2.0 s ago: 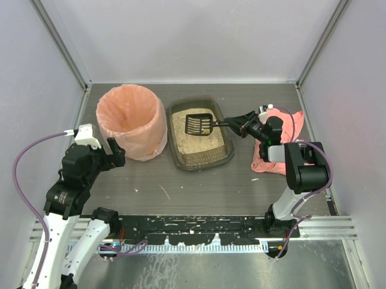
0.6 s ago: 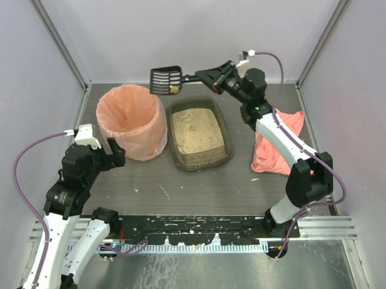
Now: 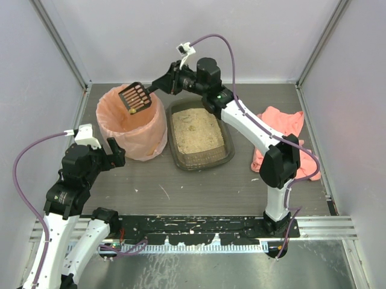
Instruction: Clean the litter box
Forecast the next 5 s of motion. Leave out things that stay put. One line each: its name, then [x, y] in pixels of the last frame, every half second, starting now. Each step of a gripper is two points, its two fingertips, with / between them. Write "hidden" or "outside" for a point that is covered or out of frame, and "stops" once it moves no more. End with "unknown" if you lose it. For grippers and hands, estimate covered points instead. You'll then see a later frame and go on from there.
black slotted litter scoop: [137, 97] [132, 107] [146, 100] [163, 97] [196, 111] [209, 114] [208, 111] [205, 114] [201, 116] [198, 119] [198, 118]
robot's right gripper: [152, 84]/[155, 82] [141, 96]/[143, 93] [146, 91]/[149, 88] [190, 86]/[194, 84] [217, 102]/[221, 101] [210, 100]/[213, 99] [209, 98]/[213, 97] [210, 98]/[213, 98] [205, 104]/[207, 103] [204, 112]/[207, 113] [201, 119]/[203, 121]

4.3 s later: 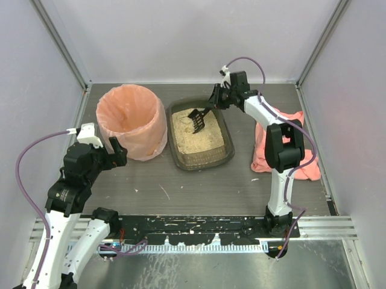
black slotted litter scoop: [198, 119] [198, 118] [198, 118] [198, 119] [204, 127] [205, 123] [203, 124] [204, 124] [204, 123] stops
beige litter clumps: [187, 123] [188, 121] [188, 119] [189, 118] [196, 126] [198, 122] stops
robot's right gripper: [205, 107]/[207, 108] [202, 119]/[204, 120] [208, 122]/[210, 124] [219, 111]/[220, 113] [226, 122]/[227, 124] [228, 121]/[228, 123] [226, 121]/[226, 123] [227, 122]/[227, 124] [226, 121]/[226, 123] stops

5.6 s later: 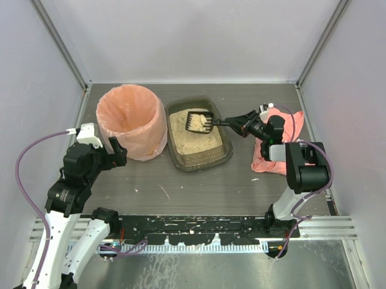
black slotted litter scoop: [203, 122] [202, 122] [202, 123] [204, 122] [201, 112] [196, 98] [166, 85] [143, 92] [134, 101] [133, 102] [137, 93]
beige litter clumps: [200, 122] [197, 122] [195, 123] [197, 123] [194, 113] [190, 101] [161, 89] [139, 97] [129, 110] hidden hidden
robot's right gripper: [226, 119]/[226, 121] [226, 120]/[226, 122] [226, 119]/[226, 121] [226, 118]/[226, 120] [227, 119]/[227, 121] [228, 104]/[229, 106] [191, 78]/[192, 80] [160, 84]/[163, 85] [147, 94]/[149, 92] [142, 96]/[145, 93] [143, 92]/[146, 89]

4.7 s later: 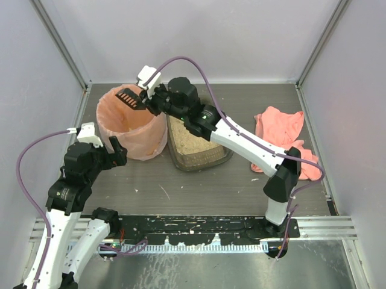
black slotted litter scoop: [132, 99] [142, 86] [188, 85] [202, 102] [204, 110] [205, 112] [194, 113] [191, 113] [190, 114] [187, 114] [185, 116]
robot's right gripper: [140, 97]/[142, 94] [156, 83]/[160, 80] [211, 78]/[215, 77] [205, 97]/[208, 96] [198, 97]/[202, 96] [200, 100]/[203, 99] [191, 101]/[194, 100] [189, 101]/[192, 100] [189, 102]/[192, 100] [183, 102]/[186, 101] [184, 103]/[187, 102]

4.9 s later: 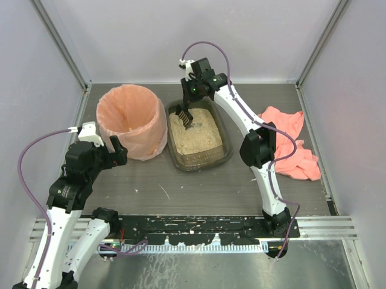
black slotted litter scoop: [185, 115] [188, 121] [184, 125] [187, 126] [194, 123] [198, 121] stops
beige litter clumps: [180, 122] [178, 124] [174, 126] [178, 126] [185, 123] [190, 121] [189, 118] [190, 119] [190, 120] [192, 121] [194, 119]
robot's right gripper: [183, 103]/[186, 102] [194, 112]/[197, 111] [195, 118]/[197, 119] [201, 120]/[202, 121] [212, 118]/[213, 120] [220, 118]/[221, 120] stops

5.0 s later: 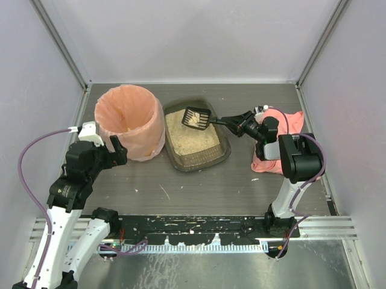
black slotted litter scoop: [200, 119] [200, 120] [201, 120] [201, 121] [201, 122] [199, 120] [190, 94] [149, 79] [136, 106] [136, 97] [135, 93]
beige litter clumps: [194, 119] [195, 120] [196, 119] [195, 120] [195, 122] [194, 118] [186, 92] [142, 84] [135, 115] hidden hidden
robot's right gripper: [221, 119]/[221, 121] [222, 120]/[222, 122] [224, 119]/[224, 121] [223, 120]/[223, 122] [222, 122]/[222, 124] [222, 122]/[222, 124] [223, 103]/[223, 105] [174, 73]/[176, 73] [149, 102]/[151, 99] [150, 97]/[152, 94] [158, 90]/[161, 88]

